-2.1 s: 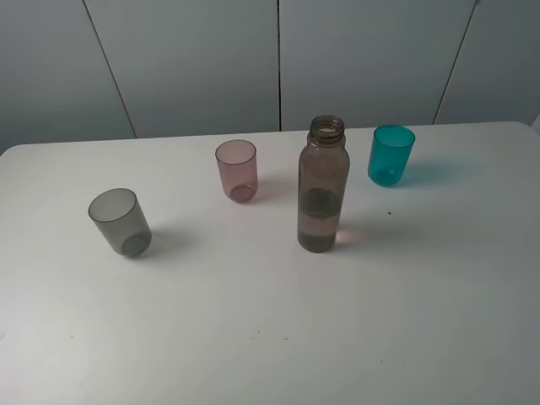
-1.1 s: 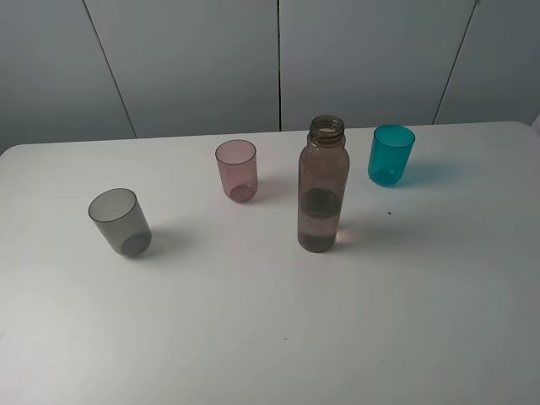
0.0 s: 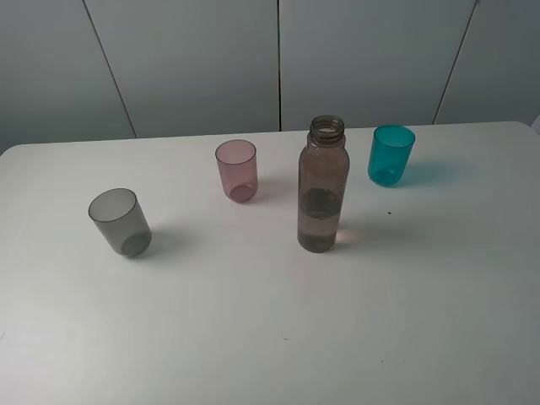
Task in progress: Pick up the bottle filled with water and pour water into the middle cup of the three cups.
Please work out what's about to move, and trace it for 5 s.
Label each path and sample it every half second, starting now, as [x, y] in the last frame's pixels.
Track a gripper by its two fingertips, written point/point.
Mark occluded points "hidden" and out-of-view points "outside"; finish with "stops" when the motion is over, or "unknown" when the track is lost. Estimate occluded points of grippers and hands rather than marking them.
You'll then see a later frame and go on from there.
black robot gripper: outside outside outside [437, 192]/[438, 186] [416, 237]/[417, 232] [392, 236]/[394, 232] [391, 225]/[393, 221] [391, 225]/[393, 220] [391, 222]/[392, 218] [391, 220]/[392, 216] [391, 227]/[392, 223]

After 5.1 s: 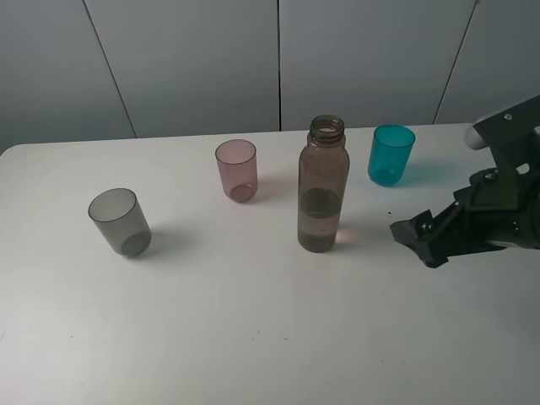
black robot gripper: [391, 229]/[392, 224] [377, 241]/[380, 237] [345, 256]/[348, 251] [324, 233]/[331, 228] [312, 227]/[325, 208] [309, 231]/[328, 196] [303, 227]/[328, 189] [292, 222]/[325, 186] [282, 216]/[322, 180] [276, 205]/[318, 172] [276, 204]/[318, 173]

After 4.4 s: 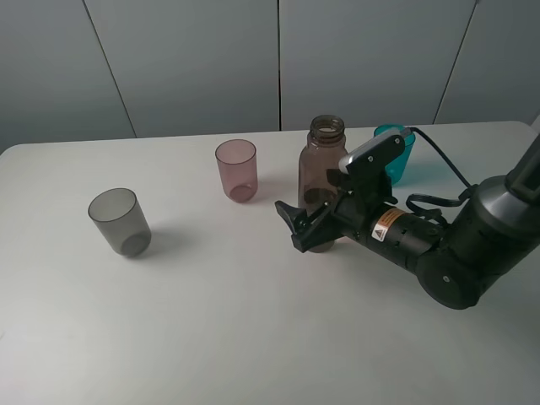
brown translucent bottle: [321, 187] [321, 187] [321, 187] [321, 187] [320, 187] [312, 164] [295, 102] [290, 80] [294, 88] [298, 102] [299, 104]
black robot gripper: [276, 205]/[318, 172] [276, 204]/[318, 173] [275, 203]/[318, 173] [276, 202]/[318, 174] [280, 200]/[316, 176] [278, 178]/[310, 160] [265, 123]/[298, 103] [268, 103]/[297, 77] [279, 109]/[301, 77] [288, 121]/[302, 83] [296, 126]/[300, 83]

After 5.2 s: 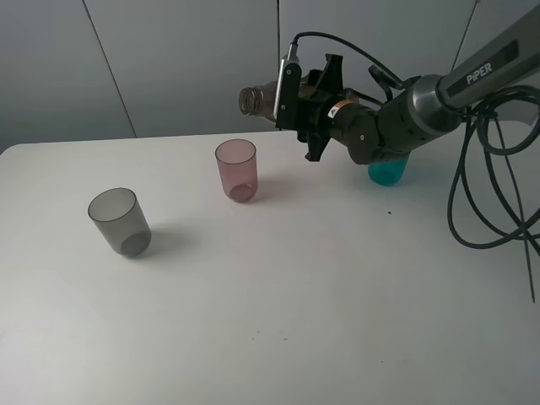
black robot gripper: [299, 126]/[300, 83] [295, 127]/[296, 85] [298, 130]/[291, 88] [301, 130]/[289, 89] [305, 127]/[292, 86] [305, 126]/[290, 85] [307, 125]/[288, 86] [308, 123]/[287, 85] [310, 120]/[286, 83] [312, 118]/[284, 82] [311, 112]/[281, 78]

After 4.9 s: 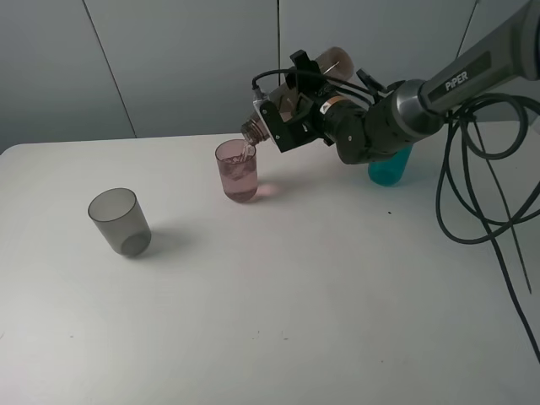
brown translucent bottle: [299, 95] [290, 89] [282, 84] [278, 80] [281, 71] [305, 74] [321, 100] [317, 138] [314, 151] stops
black robot gripper: [312, 113]/[283, 78] [304, 105]/[272, 74] [298, 99]/[264, 71] [291, 96]/[264, 66] [278, 92]/[280, 54] [280, 95]/[307, 69] [287, 121]/[324, 102] [285, 156]/[318, 136] [283, 167]/[314, 148] [283, 169]/[314, 151] [280, 176]/[318, 150]

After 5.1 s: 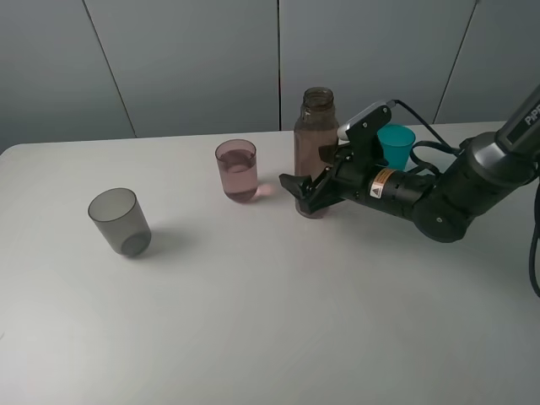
black robot gripper: [279, 178]/[320, 150] [315, 184]/[355, 150] [371, 155]/[409, 125] [454, 116]/[477, 101] outside outside outside outside outside outside outside

